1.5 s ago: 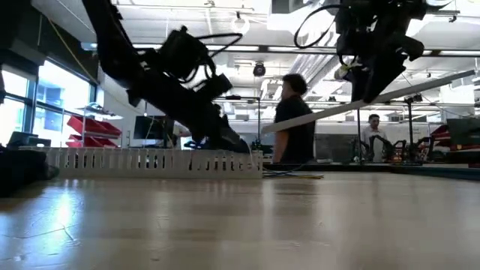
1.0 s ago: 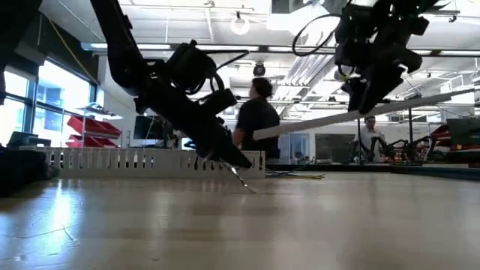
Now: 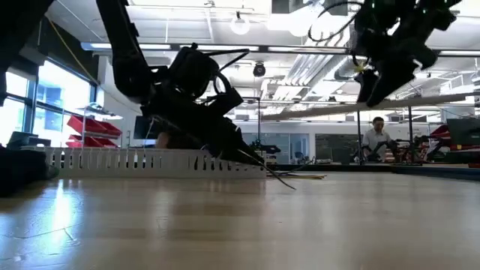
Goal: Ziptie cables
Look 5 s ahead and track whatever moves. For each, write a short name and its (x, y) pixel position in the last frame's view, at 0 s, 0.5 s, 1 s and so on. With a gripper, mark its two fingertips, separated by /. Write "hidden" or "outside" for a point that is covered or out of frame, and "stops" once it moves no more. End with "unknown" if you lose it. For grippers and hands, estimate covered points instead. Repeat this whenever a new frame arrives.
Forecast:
white slotted cable duct: (143, 163) (137, 163) (131, 164) (131, 164) (131, 164) (131, 164) (129, 161) (124, 153) (123, 157) (122, 162) (122, 164)
long white duct cover: (371, 106) (370, 121) (370, 137) (371, 161) (371, 175) (371, 176) (371, 176) (371, 173) (371, 170) (373, 157) (373, 144)
bundle of colored wires: (269, 173) (268, 173) (266, 173) (266, 174) (266, 175) (266, 175) (264, 174) (255, 170) stops
black zip tie: (239, 150) (229, 146) (220, 142) (220, 142) (220, 141) (220, 141) (219, 135) (212, 111) (201, 106) (186, 105) (199, 107)
left gripper: (263, 164)/(259, 160) (258, 165)/(257, 160) (252, 165)/(254, 160) (252, 165)/(254, 160) (252, 165)/(254, 160) (253, 165)/(255, 160) (250, 161)/(253, 156) (240, 145)/(244, 141) (237, 149)/(241, 144) (238, 138)/(242, 134) (237, 160)/(240, 149)
right gripper: (371, 106)/(359, 103) (371, 123)/(356, 119) (372, 140)/(354, 136) (366, 143)/(352, 141) (365, 155)/(350, 153) (370, 174)/(350, 170) (363, 182)/(350, 173) (363, 181)/(351, 170) (364, 179)/(353, 168) (363, 165)/(353, 154) (363, 150)/(354, 139)

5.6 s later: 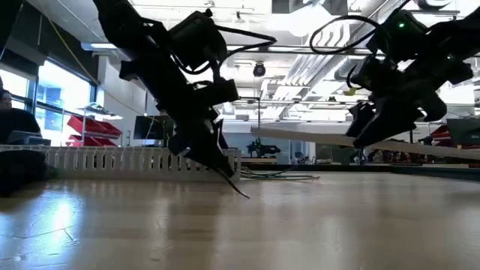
long white duct cover: (367, 143) (354, 147) (346, 152) (345, 149) (345, 150) (345, 152) (346, 153) (350, 153) (352, 153) (356, 155) (359, 150)
bundle of colored wires: (254, 174) (253, 174) (249, 174) (249, 172) (250, 174) (246, 174) (246, 174) (251, 174) (256, 174) (263, 172) (265, 172)
black zip tie: (201, 156) (201, 156) (201, 156) (205, 153) (200, 143) (183, 125) (179, 143) (189, 140) (195, 138) (205, 133) (207, 125)
left gripper: (231, 176)/(229, 151) (230, 177)/(228, 151) (229, 177)/(225, 151) (232, 173)/(227, 149) (227, 173)/(225, 150) (208, 173)/(213, 152) (208, 183)/(210, 155) (217, 180)/(216, 156) (221, 178)/(220, 156) (228, 173)/(226, 154) (230, 172)/(228, 154)
right gripper: (357, 148)/(347, 136) (341, 155)/(330, 145) (335, 160)/(323, 149) (334, 157)/(322, 146) (336, 159)/(324, 148) (337, 160)/(325, 149) (339, 161)/(326, 149) (343, 161)/(330, 150) (345, 161)/(331, 149) (346, 162)/(332, 149) (349, 158)/(334, 146)

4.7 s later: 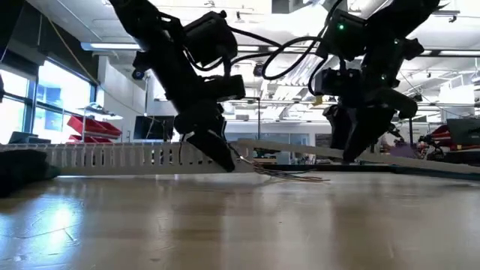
white slotted cable duct: (128, 159) (126, 161) (127, 162) (130, 160) (124, 162) (117, 164) stops
long white duct cover: (358, 155) (360, 147) (361, 142) (363, 146) (361, 142) (356, 124) (358, 125) (357, 130) (354, 144) (354, 150) (356, 147)
bundle of colored wires: (265, 171) (265, 173) (267, 174) (270, 174) (261, 175) (252, 175) (257, 176) stops
black zip tie: (209, 131) (206, 121) (207, 113) (212, 112) (202, 119) (188, 119) (191, 117) (194, 134) (199, 145) (199, 144) (197, 140)
left gripper: (231, 172)/(229, 153) (229, 173)/(227, 155) (231, 171)/(229, 155) (235, 168)/(233, 153) (225, 172)/(225, 154) (212, 175)/(215, 155) (218, 171)/(221, 152) (224, 175)/(226, 153) (224, 181)/(225, 157) stops
right gripper: (347, 162)/(332, 149) (351, 155)/(336, 145) (354, 150)/(338, 141) (358, 154)/(341, 145) (357, 150)/(340, 144) (351, 131)/(333, 131) (353, 133)/(335, 132) (352, 139)/(336, 137) (350, 153)/(338, 148) (352, 160)/(339, 151) (354, 157)/(341, 149)

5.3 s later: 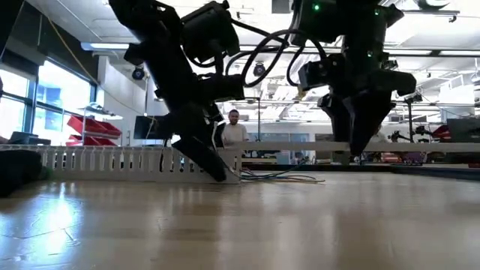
long white duct cover: (356, 147) (356, 147) (355, 153) (355, 164) (347, 159) (348, 162) stops
black zip tie: (194, 137) (199, 127) (203, 127) (203, 127) (199, 120) (201, 123) (190, 121) (186, 112) (184, 97) (175, 87) (179, 78)
left gripper: (223, 181)/(224, 156) (229, 177)/(228, 157) (232, 174)/(230, 156) (232, 174)/(230, 156) (233, 173)/(231, 156) (232, 173)/(230, 156) (225, 177)/(224, 153) (220, 173)/(221, 150) (217, 161)/(220, 149) (212, 153)/(217, 147) (221, 151)/(225, 146)
right gripper: (355, 156)/(341, 149) (354, 157)/(341, 149) (352, 162)/(337, 153) (353, 172)/(337, 162) (338, 177)/(323, 173) (334, 167)/(318, 161) (331, 150)/(316, 145) (337, 153)/(322, 148) (343, 163)/(330, 157) (341, 160)/(330, 155) (338, 156)/(327, 151)

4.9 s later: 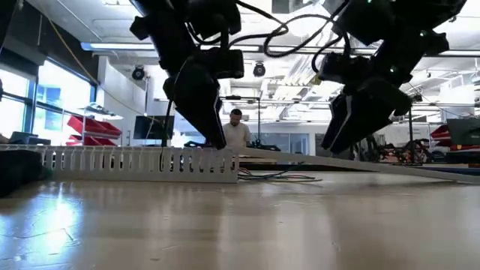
long white duct cover: (348, 164) (349, 164) (349, 164) (348, 154) (346, 148) (346, 150) (346, 151) (346, 153) (347, 160) (353, 149) (353, 148)
black zip tie: (177, 77) (185, 84) (188, 92) (168, 87) (159, 84) (153, 84) (147, 84) (147, 84) (149, 84) (160, 84) (145, 82)
left gripper: (221, 149)/(225, 146) (221, 157)/(224, 149) (223, 158)/(225, 150) (223, 158)/(226, 150) (220, 158)/(224, 148) (210, 156)/(217, 147) (206, 157)/(214, 149) (208, 157)/(215, 149) (211, 159)/(217, 149) (228, 154)/(232, 149) (210, 138)/(216, 134)
right gripper: (335, 153)/(324, 149) (350, 170)/(337, 160) (353, 173)/(343, 161) (348, 162)/(339, 152) (344, 155)/(335, 146) (343, 158)/(335, 147) (343, 160)/(335, 149) (343, 161)/(335, 150) (343, 169)/(331, 159) (350, 159)/(337, 149) (347, 157)/(334, 148)

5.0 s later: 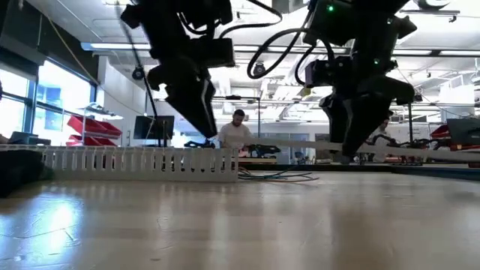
long white duct cover: (353, 148) (356, 147) (360, 147) (361, 144) (362, 141) (362, 140) (361, 141) (360, 143) (362, 154) (367, 175) (367, 178)
black zip tie: (145, 82) (128, 91) (110, 99) (101, 98) (99, 90) (96, 85) (94, 84) (91, 84) stops
left gripper: (210, 138)/(216, 134) (217, 147)/(223, 141) (224, 157)/(230, 149) (230, 158)/(235, 150) (236, 154)/(240, 148) (234, 152)/(239, 148) (221, 154)/(228, 150) (207, 156)/(217, 152) (203, 141)/(212, 138) (211, 110)/(215, 106) (209, 112)/(212, 108)
right gripper: (347, 157)/(334, 148) (353, 157)/(339, 148) (358, 156)/(345, 148) (360, 153)/(347, 146) (359, 150)/(346, 144) (358, 149)/(346, 142) (358, 149)/(345, 142) (357, 150)/(345, 142) (364, 162)/(350, 155) (376, 182)/(360, 180) (368, 168)/(348, 168)

